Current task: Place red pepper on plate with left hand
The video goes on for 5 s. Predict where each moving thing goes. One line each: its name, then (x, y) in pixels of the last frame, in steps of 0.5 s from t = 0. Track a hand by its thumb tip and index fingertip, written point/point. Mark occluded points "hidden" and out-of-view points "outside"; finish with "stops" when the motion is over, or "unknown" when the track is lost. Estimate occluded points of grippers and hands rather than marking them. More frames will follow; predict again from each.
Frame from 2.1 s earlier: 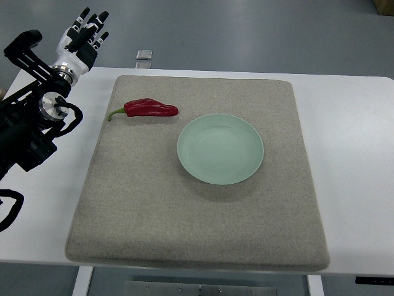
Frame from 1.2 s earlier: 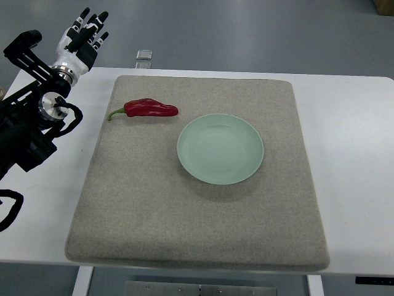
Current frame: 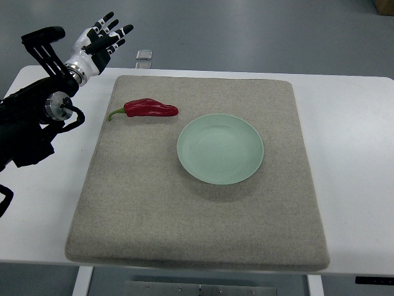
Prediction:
red pepper: (148, 109) (148, 109) (148, 109) (148, 109) (148, 109) (148, 109) (148, 109) (148, 109) (148, 112) (152, 102) (178, 102)
left robot hand: (132, 27)/(113, 13) (151, 60)/(141, 25) (152, 86)/(154, 47) (147, 111)/(163, 72) (146, 121)/(167, 82) (145, 121)/(165, 82) (148, 120)/(166, 90) (148, 122)/(166, 92) (148, 121)/(158, 106) (151, 111)/(161, 97) (177, 112)/(187, 97)

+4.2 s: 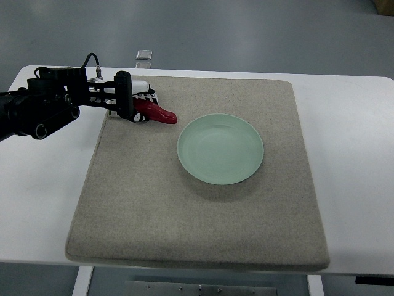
red pepper: (148, 110) (155, 96) (194, 106) (230, 117) (233, 133) (228, 133) (225, 127) stops
left robot hand: (148, 120)/(158, 106) (155, 106)/(163, 91) (193, 116)/(204, 101) (230, 127)/(242, 112) (231, 143)/(245, 127) (226, 146)/(249, 120) (211, 140)/(238, 101) (194, 119)/(218, 74) (179, 90)/(188, 43) (164, 63)/(159, 18) (154, 40)/(140, 12)

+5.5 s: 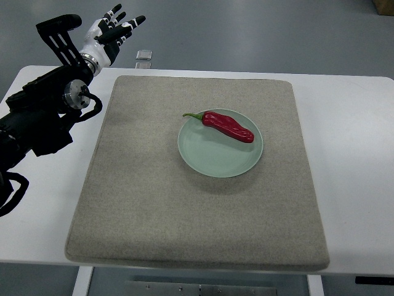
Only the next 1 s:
left robot hand: (144, 18)/(121, 6) (140, 12)/(123, 7) (131, 12)/(115, 7)

